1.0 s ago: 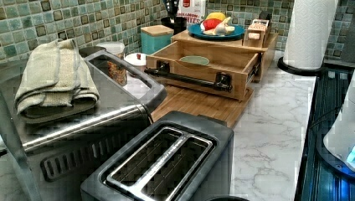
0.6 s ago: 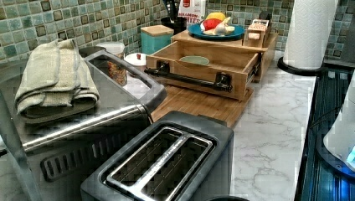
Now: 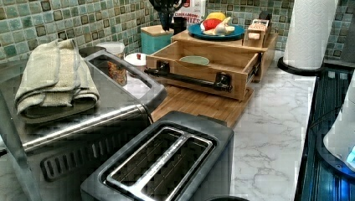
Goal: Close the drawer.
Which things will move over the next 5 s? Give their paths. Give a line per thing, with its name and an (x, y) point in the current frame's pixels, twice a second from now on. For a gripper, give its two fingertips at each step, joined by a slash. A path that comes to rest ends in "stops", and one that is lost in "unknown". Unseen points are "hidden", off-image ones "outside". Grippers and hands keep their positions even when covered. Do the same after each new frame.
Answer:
wooden drawer with black handle: (202, 68) (202, 68) (202, 68) (202, 68) (202, 68) (202, 68) (202, 68) (207, 64) (214, 58) (219, 53) (220, 52)
black robot gripper: (165, 31)/(168, 29) (167, 48)/(170, 47) (157, 56)/(160, 56) (165, 82)/(168, 81) (173, 96)/(176, 94) (174, 96)/(177, 94) (177, 93)/(180, 92) (187, 84)/(190, 83) (196, 76)/(199, 74) (204, 68)/(207, 67) (206, 66)/(209, 65)

